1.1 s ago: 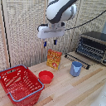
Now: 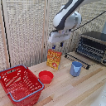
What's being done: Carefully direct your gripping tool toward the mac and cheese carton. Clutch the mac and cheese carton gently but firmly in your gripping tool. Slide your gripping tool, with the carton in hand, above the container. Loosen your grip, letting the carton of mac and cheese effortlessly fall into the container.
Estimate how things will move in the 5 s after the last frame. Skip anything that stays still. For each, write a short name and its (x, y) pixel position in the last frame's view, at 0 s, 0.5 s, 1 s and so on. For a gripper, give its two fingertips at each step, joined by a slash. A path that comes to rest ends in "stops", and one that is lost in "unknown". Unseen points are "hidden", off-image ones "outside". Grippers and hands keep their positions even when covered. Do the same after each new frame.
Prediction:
mac and cheese carton: (54, 59) (54, 59) (54, 59) (55, 58) (56, 54) (55, 47) (50, 42) (44, 38) (37, 40) (27, 52) (19, 61)
gripper: (62, 47)/(55, 48) (60, 51)/(55, 54) (59, 55)/(55, 59) (59, 55)/(56, 58) (59, 52)/(57, 53) (59, 42)/(57, 43) (54, 37)/(52, 38) (48, 32)/(45, 33) (41, 32)/(38, 33) (31, 43)/(28, 44) (17, 61)/(14, 62)

